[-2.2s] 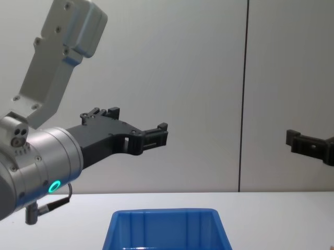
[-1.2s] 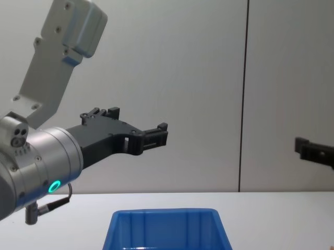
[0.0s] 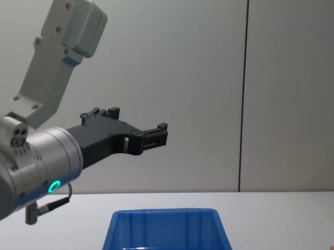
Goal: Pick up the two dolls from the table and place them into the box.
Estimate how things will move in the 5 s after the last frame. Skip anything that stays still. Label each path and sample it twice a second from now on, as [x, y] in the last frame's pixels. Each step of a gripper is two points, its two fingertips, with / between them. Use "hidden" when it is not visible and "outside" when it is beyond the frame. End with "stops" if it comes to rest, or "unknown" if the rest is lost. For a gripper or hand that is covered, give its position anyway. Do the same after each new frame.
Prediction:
pink toy pig: [332, 248] [332, 248] [332, 248] [332, 248] [327, 233] [304, 200] [260, 168] [202, 200] hidden hidden hidden
right gripper: outside outside outside outside outside [305, 224]/[319, 214] [262, 190]/[282, 181] [206, 229]/[225, 214] [190, 249]/[217, 223] [214, 245]/[248, 217] [251, 246]/[285, 228]

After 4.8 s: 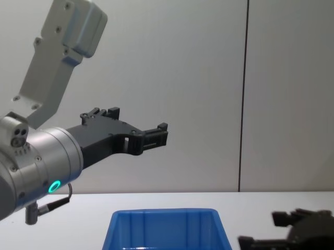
brown toy animal: hidden hidden hidden [279, 249] [278, 238] [244, 209] [205, 237] [196, 248] stops
left gripper: [115, 112]/[163, 128] [115, 112]/[163, 128] [115, 112]/[163, 128] [115, 112]/[163, 128] [115, 112]/[163, 128] [115, 112]/[163, 128] [115, 112]/[163, 128] [115, 112]/[163, 128] [115, 112]/[163, 129] [101, 120]/[150, 137] [66, 152]/[118, 168]
right gripper: [242, 244]/[276, 219] [264, 248]/[300, 241] outside outside [276, 243]/[297, 240] [242, 213]/[263, 199] [203, 212]/[225, 193] [199, 220]/[232, 194] [236, 219]/[270, 197] [259, 220]/[292, 200] [265, 221]/[299, 201]

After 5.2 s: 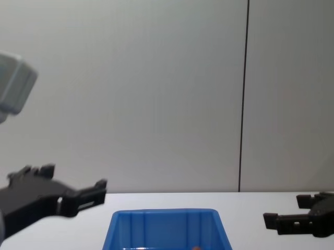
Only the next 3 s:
round blue toy: hidden hidden hidden hidden hidden [73, 201] [114, 211]
left gripper: [50, 170]/[102, 185] [24, 228]/[77, 239] outside outside outside [64, 199]/[88, 203] [99, 173]/[131, 179]

